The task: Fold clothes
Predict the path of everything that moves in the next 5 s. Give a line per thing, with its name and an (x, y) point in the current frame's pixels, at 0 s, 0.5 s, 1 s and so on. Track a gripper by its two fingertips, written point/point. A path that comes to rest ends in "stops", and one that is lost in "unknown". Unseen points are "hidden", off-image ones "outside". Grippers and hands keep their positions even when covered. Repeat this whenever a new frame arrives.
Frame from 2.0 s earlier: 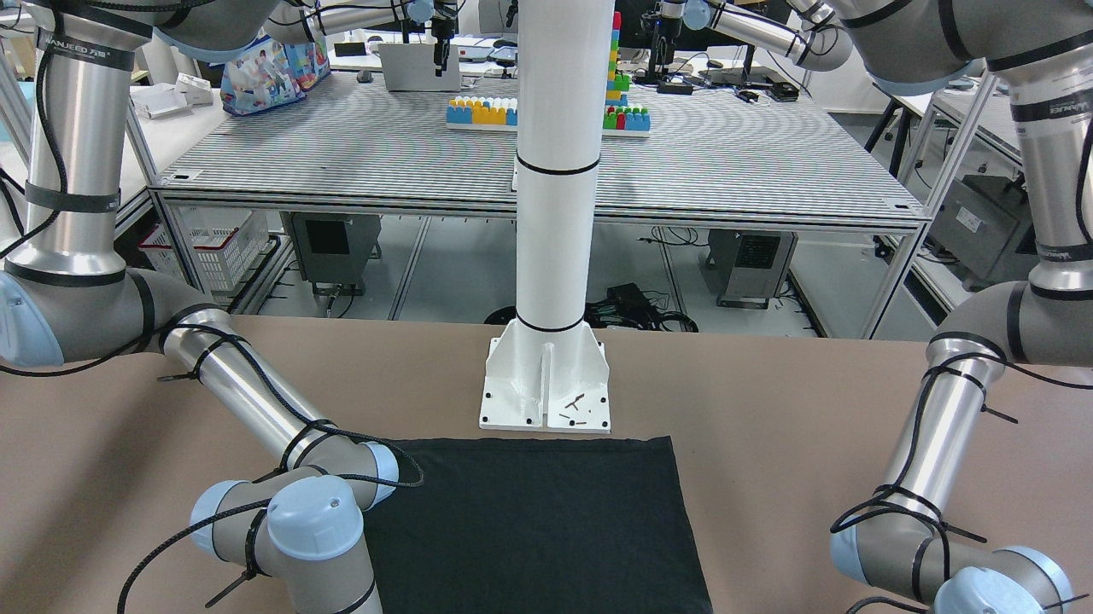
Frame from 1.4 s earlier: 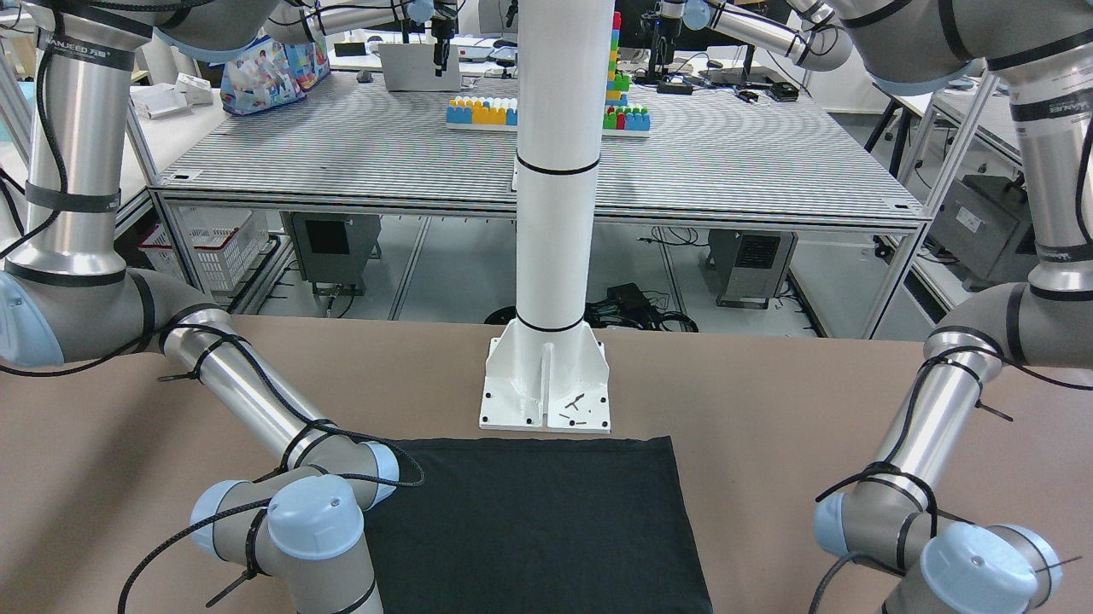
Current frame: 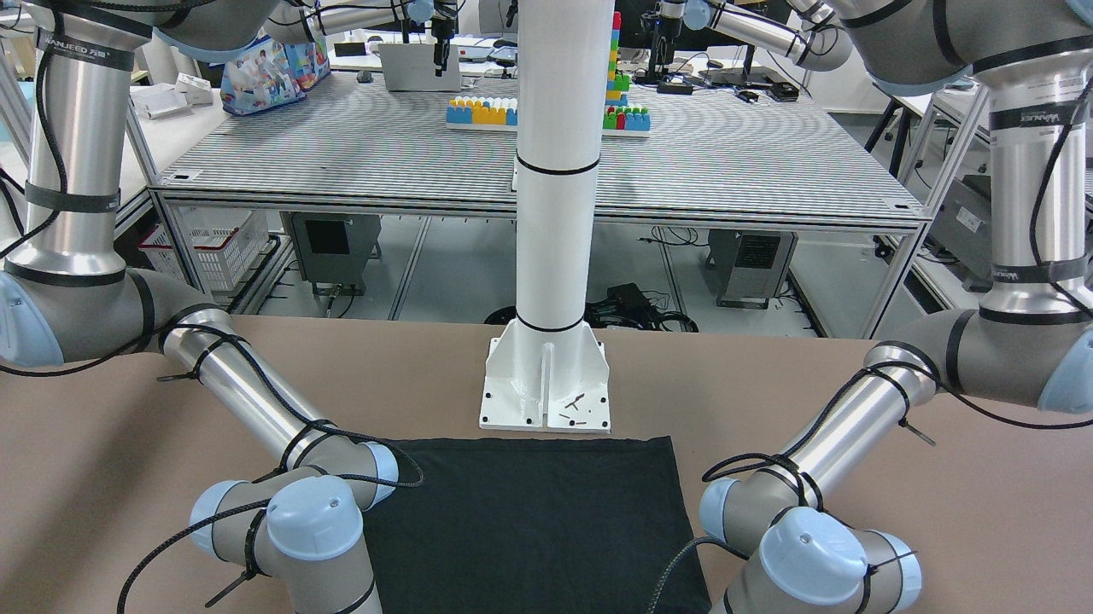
left gripper: outside outside outside outside outside outside outside (325, 462)/(364, 467) (326, 456)/(360, 459) (327, 448)/(356, 449) (330, 443)/(354, 442)

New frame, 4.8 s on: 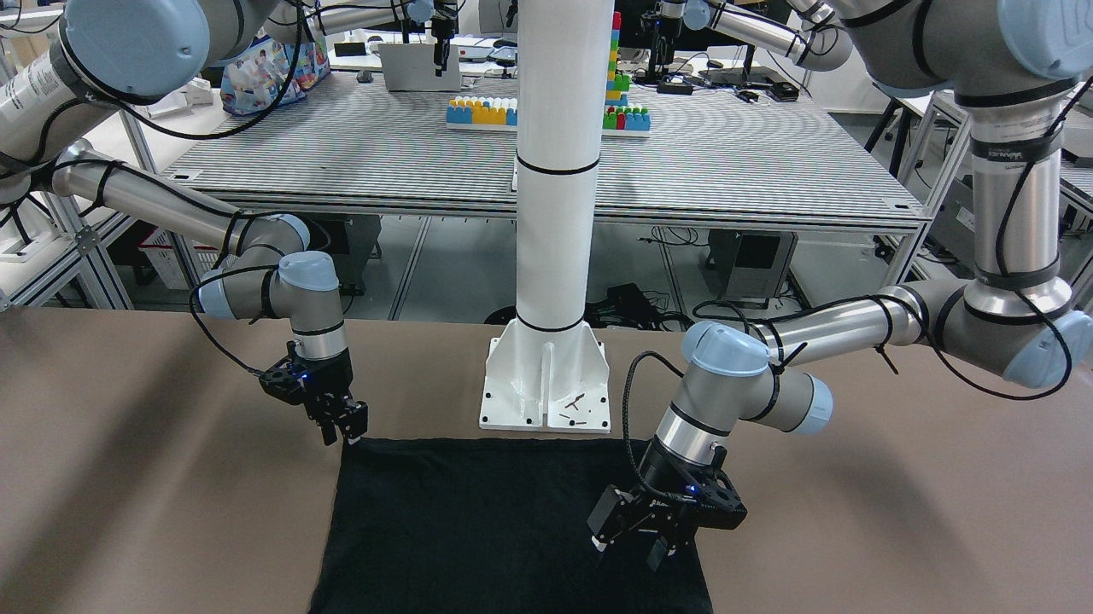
left gripper: (328, 443)/(353, 443) (334, 442)/(355, 441) (340, 440)/(355, 439) (346, 438)/(354, 436) (350, 435)/(355, 434) stops
right gripper: (596, 549)/(654, 568) (597, 549)/(655, 568) (603, 549)/(661, 566) (613, 548)/(670, 562) (622, 511)/(672, 522) (631, 455)/(670, 461) (637, 439)/(672, 444) (641, 438)/(674, 441) (647, 437)/(675, 440) (656, 437)/(670, 439) (662, 433)/(669, 434)

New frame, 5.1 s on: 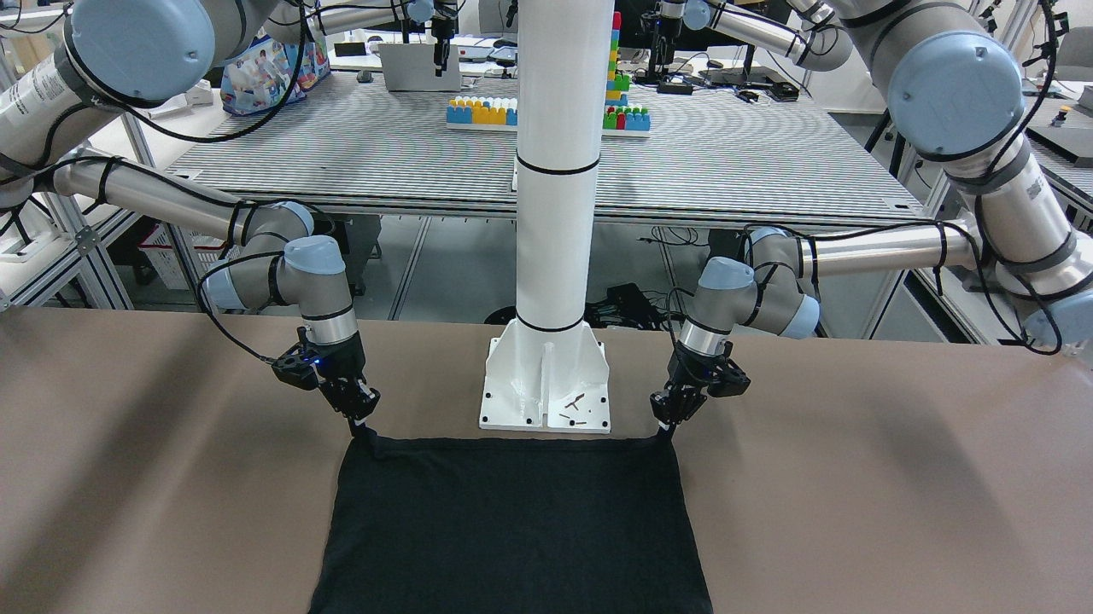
black garment: (512, 527) (525, 518) (528, 521) (528, 526) (524, 554) (520, 585) (520, 598) (520, 605) (521, 609) hidden hidden
left gripper: (355, 430)/(360, 428) (354, 413)/(359, 411) (355, 426)/(361, 424) (357, 446)/(363, 445) (308, 516)/(319, 512) (252, 592)/(268, 586) outside outside outside outside outside
right gripper: (663, 430)/(669, 432) (683, 411)/(689, 413) (688, 428)/(695, 429) (690, 453)/(697, 454) (723, 504)/(731, 506) (760, 559)/(770, 562) outside outside outside outside outside

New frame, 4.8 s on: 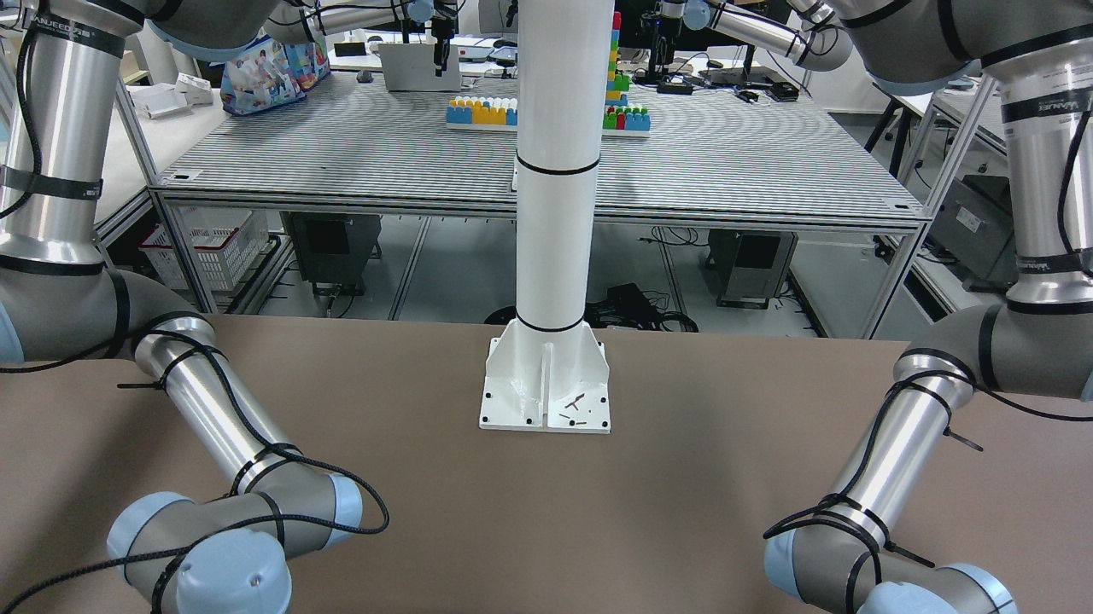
black garment: hidden hidden hidden hidden hidden hidden (430, 580) (438, 562) (447, 542) stops
left gripper: outside outside outside outside outside (323, 585)/(334, 584) (329, 521)/(337, 516) (356, 460)/(371, 456) (384, 411)/(407, 410) (368, 465)/(399, 462) (351, 519)/(391, 515)

